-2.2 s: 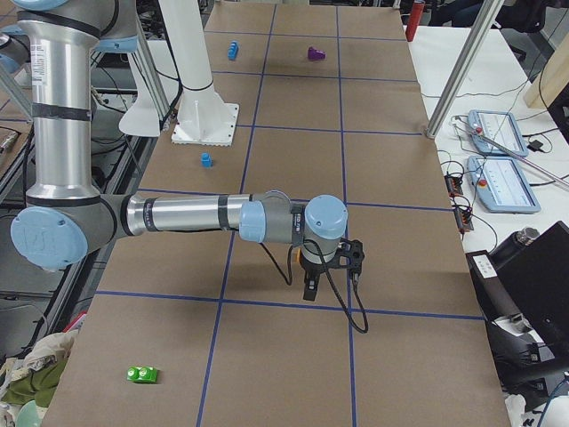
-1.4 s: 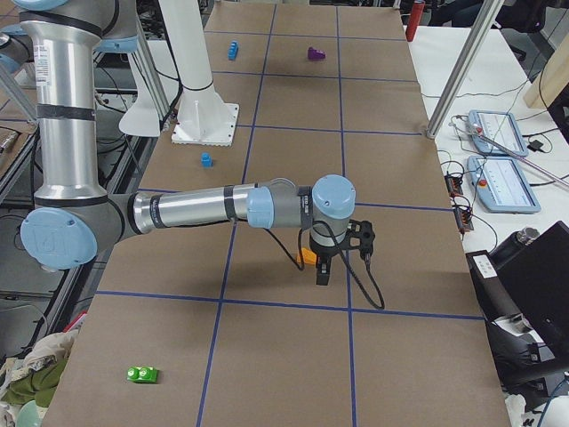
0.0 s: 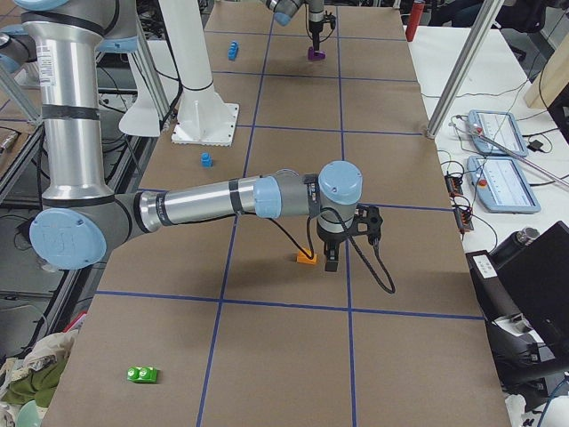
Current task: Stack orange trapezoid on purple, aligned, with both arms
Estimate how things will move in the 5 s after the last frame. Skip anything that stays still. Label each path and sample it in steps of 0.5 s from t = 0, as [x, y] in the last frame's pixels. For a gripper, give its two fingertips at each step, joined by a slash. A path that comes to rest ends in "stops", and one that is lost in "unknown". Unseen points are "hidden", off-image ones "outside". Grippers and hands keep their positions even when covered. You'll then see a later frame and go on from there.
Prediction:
purple trapezoid block: [316, 54] [316, 53] [318, 54] [323, 64] [328, 95] [331, 115] [332, 124] [331, 126] stops
robot's left gripper: [315, 49]/[316, 58] [314, 56]/[314, 59] [314, 52]/[314, 56] [325, 66]/[322, 70] [326, 98]/[322, 102] [332, 119]/[328, 124] [332, 122]/[328, 126] [330, 124]/[326, 128] [333, 121]/[323, 130] [342, 111]/[330, 122] [347, 99]/[335, 109]
robot's right gripper: [330, 235]/[330, 266] [330, 235]/[330, 266] [330, 233]/[330, 264] [329, 235]/[328, 265] [327, 238]/[327, 269] [325, 239]/[324, 269] [317, 239]/[315, 268] [311, 236]/[307, 264] [309, 235]/[304, 262] [307, 232]/[305, 257] [310, 234]/[309, 257]

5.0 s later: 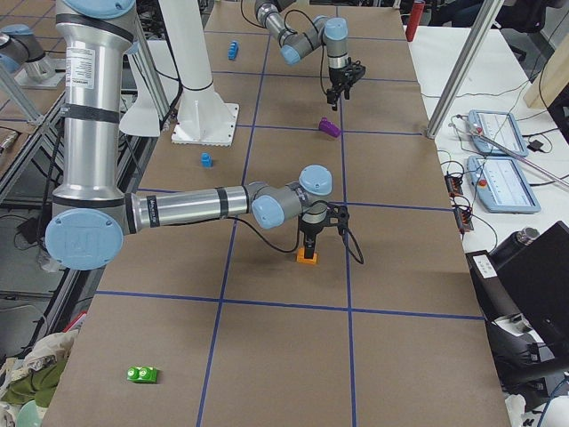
orange trapezoid block: [307, 257] [307, 257] [307, 257] [307, 257] [308, 256] [313, 244] [329, 204] [346, 164] [345, 140] [339, 122] [332, 109]
robot's left gripper: [347, 98]/[335, 108] [344, 88]/[333, 99] [344, 87]/[333, 98] [344, 87]/[333, 97] [344, 86]/[333, 97] [343, 86]/[332, 96] [343, 77]/[333, 87] [349, 57]/[339, 67] [347, 29]/[338, 38] [344, 14]/[334, 23] [343, 12]/[334, 21]
robot's right gripper: [310, 234]/[309, 257] [310, 237]/[310, 259] [308, 242]/[307, 264] [305, 246]/[305, 265] [303, 247]/[302, 265] [306, 247]/[306, 255] [331, 209]/[330, 218] [345, 148]/[342, 155] [331, 110]/[328, 115] [330, 104]/[326, 108] [331, 107]/[326, 111]

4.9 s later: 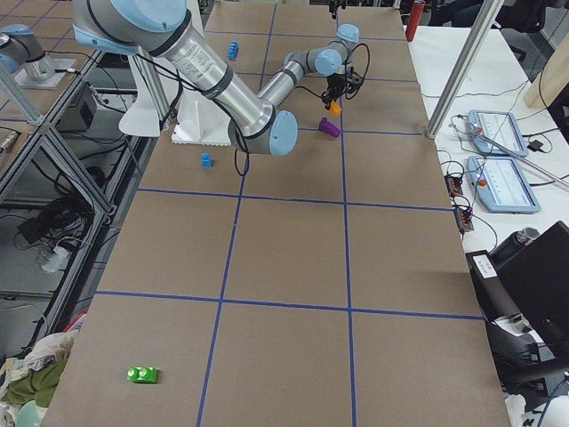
orange trapezoid block: [333, 108] [329, 112] [328, 115] [329, 117] stops
robot's left gripper: [343, 12]/[334, 21] [342, 12]/[333, 21] [342, 13]/[333, 22] [342, 13]/[333, 22] [342, 13]/[333, 22] [342, 13]/[334, 22] [343, 13]/[334, 22] [343, 13]/[334, 22] [343, 8]/[335, 17] outside/[334, 3] outside/[323, 2]
robot's right gripper: [331, 106]/[327, 110] [326, 111]/[321, 114] [326, 113]/[321, 116] [327, 115]/[322, 118] [327, 118]/[323, 121] [326, 120]/[322, 123] [327, 118]/[321, 122] [337, 109]/[324, 118] [357, 92]/[345, 106] [377, 143]/[372, 164] [354, 229]/[357, 256]

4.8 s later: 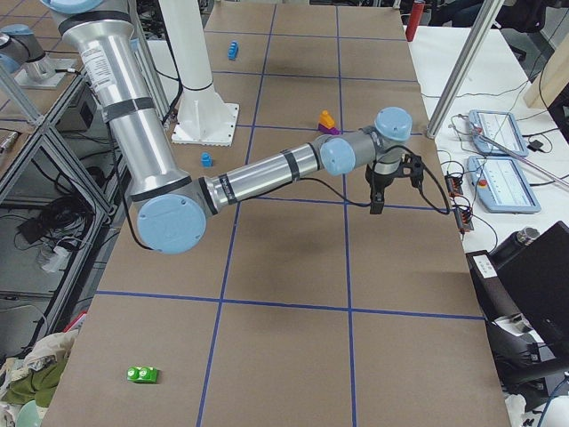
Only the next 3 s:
robot's right gripper: [373, 185]/[373, 209] [336, 252]/[339, 281] [322, 260]/[324, 290] [312, 257]/[312, 288] [310, 262]/[309, 292] [312, 261]/[311, 291] [313, 259]/[313, 289]

